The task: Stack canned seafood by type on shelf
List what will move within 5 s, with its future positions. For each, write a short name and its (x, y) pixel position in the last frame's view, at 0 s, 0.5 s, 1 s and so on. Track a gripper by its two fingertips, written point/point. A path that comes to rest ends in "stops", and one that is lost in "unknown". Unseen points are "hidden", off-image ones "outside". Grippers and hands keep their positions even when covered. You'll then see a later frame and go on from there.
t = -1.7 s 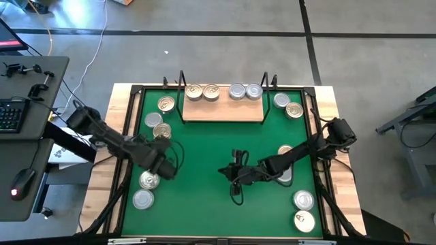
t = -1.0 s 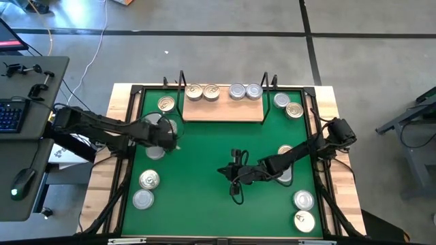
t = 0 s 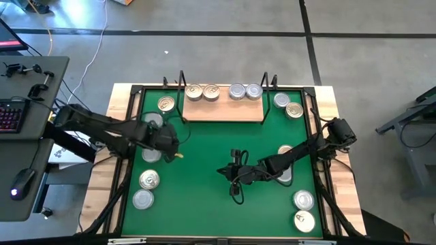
gold-lidded seafood can: hidden hidden (151, 135) (152, 136) (173, 147) (191, 158) (199, 163) (200, 163) stops
robot's left gripper: (168, 140)/(169, 142) (161, 126)/(171, 136) (167, 128)/(176, 137) (156, 132)/(166, 140) (170, 143)/(175, 147) (197, 156)/(199, 162) (193, 155)/(195, 161) (193, 155)/(194, 158) (195, 160)/(195, 160) (195, 159)/(195, 159) (194, 168)/(194, 168)
robot's right gripper: (217, 171)/(217, 171) (217, 171)/(217, 171) (217, 172)/(217, 172) (217, 172)/(217, 172) (217, 172)/(217, 172) (217, 172)/(217, 172) (216, 169)/(217, 163) (213, 166)/(215, 159) (212, 165)/(212, 161) (213, 164)/(213, 164) (213, 167)/(213, 167)

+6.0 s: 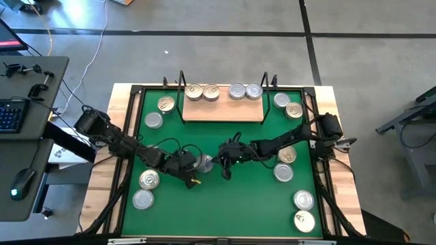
gold-lidded seafood can: (204, 163) (207, 162) (210, 162) (212, 162) (212, 162) (213, 163) (215, 164) (216, 164) (210, 157) (201, 127) (196, 111)
robot's left gripper: (199, 169)/(199, 169) (201, 169)/(201, 169) (209, 174)/(209, 174) (204, 177)/(204, 177) (205, 169)/(205, 169) (210, 171)/(210, 171) (218, 178)/(218, 178) (210, 174)/(210, 174) (202, 178)/(202, 178) (191, 170)/(191, 170) (192, 171)/(192, 171)
robot's right gripper: (211, 162)/(211, 162) (208, 161)/(208, 161) (208, 163)/(208, 163) (207, 163)/(207, 163) (223, 174)/(223, 168) (221, 177)/(224, 167) (227, 174)/(230, 164) (218, 171)/(222, 158) (216, 168)/(217, 161) (202, 125)/(202, 118) (200, 113)/(198, 106)

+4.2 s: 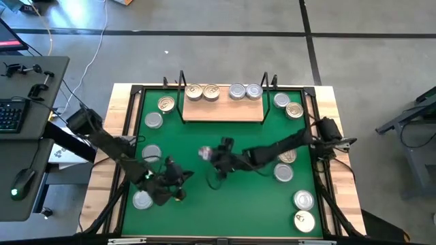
gold-lidded seafood can: (206, 153) (198, 117) (195, 109) (194, 108) stops
gold-lidded seafood can: (149, 180) (149, 180) (149, 180) (149, 180) (149, 180) (149, 180) (149, 180) (149, 180) hidden (156, 179) (178, 188)
robot's left gripper: (194, 173)/(194, 173) (191, 170)/(191, 170) (192, 171)/(192, 171) (192, 171)/(192, 171) (191, 173)/(191, 173) (190, 170)/(190, 170) (191, 171)/(191, 171) (187, 183)/(187, 183) (155, 182)/(155, 182) (154, 177)/(154, 177) (198, 185)/(198, 185)
robot's right gripper: (208, 155)/(209, 147) (202, 117)/(200, 111) (198, 116)/(197, 105) (192, 117)/(192, 104) (204, 124)/(204, 115) (203, 118)/(204, 113) (198, 114)/(200, 110) (194, 116)/(196, 113) (210, 168)/(210, 165) (211, 177)/(211, 174) (210, 174)/(210, 171)

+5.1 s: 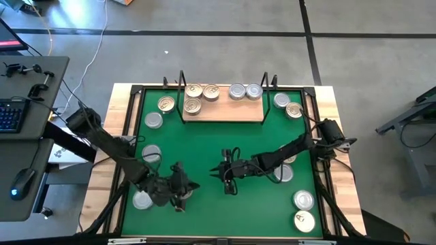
gold-lidded seafood can: (183, 190) (184, 188) (186, 182) (187, 179) (187, 180) (186, 179) (184, 163) (186, 149) (187, 147) (187, 167) (188, 178)
robot's left gripper: (199, 187)/(199, 187) (180, 188)/(180, 188) (189, 175)/(189, 175) (183, 173)/(183, 173) (182, 173)/(182, 173) (181, 172)/(181, 172) (177, 170)/(177, 170) (175, 153)/(175, 153) (184, 147)/(184, 147) (188, 164)/(188, 164) (188, 172)/(188, 172)
robot's right gripper: (210, 174)/(210, 171) (210, 175)/(210, 173) (210, 176)/(210, 173) (210, 176)/(210, 173) (209, 177)/(209, 174) (207, 179)/(207, 175) (195, 181)/(192, 169) (194, 159)/(194, 146) (188, 163)/(188, 151) (192, 179)/(191, 167) (194, 187)/(193, 174)

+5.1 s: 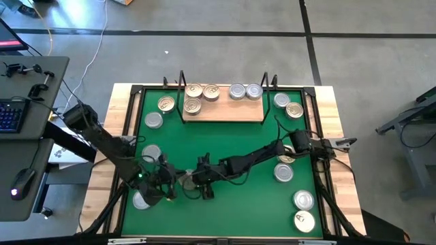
gold-lidded seafood can: (188, 180) (186, 178) (182, 177) (182, 177) (181, 177) (181, 176) (182, 176) (183, 176) (184, 174) (185, 170) (187, 169)
robot's left gripper: (187, 173)/(187, 173) (182, 173)/(182, 173) (182, 169)/(182, 169) (176, 170)/(176, 170) (179, 169)/(179, 169) (181, 165)/(181, 165) (176, 165)/(176, 165) (172, 177)/(172, 177) (180, 162)/(180, 162) (178, 183)/(178, 183) (176, 172)/(176, 172)
robot's right gripper: (194, 187)/(193, 174) (194, 189)/(193, 176) (190, 193)/(188, 180) (192, 177)/(186, 164) (186, 180)/(179, 169) (189, 179)/(184, 167) (186, 171)/(181, 159) (185, 175)/(178, 164) (196, 177)/(191, 166) (197, 177)/(194, 166) (206, 180)/(204, 169)

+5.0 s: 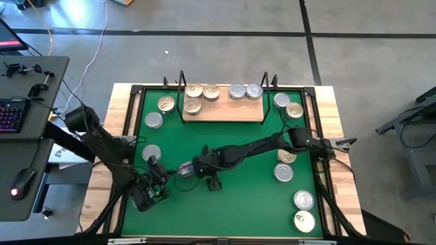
gold-lidded seafood can: (187, 169) (187, 169) (187, 169) (187, 169) (187, 168) (188, 166) (198, 146) (209, 119) (212, 110) stops
robot's right gripper: (208, 181)/(205, 169) (207, 179)/(206, 166) (198, 173)/(195, 160) (192, 173)/(188, 158) (193, 175)/(188, 162) (192, 175)/(189, 167) (204, 151)/(203, 144) (214, 118)/(214, 111) (212, 121)/(212, 111) (213, 121)/(214, 111) (216, 114)/(216, 114)

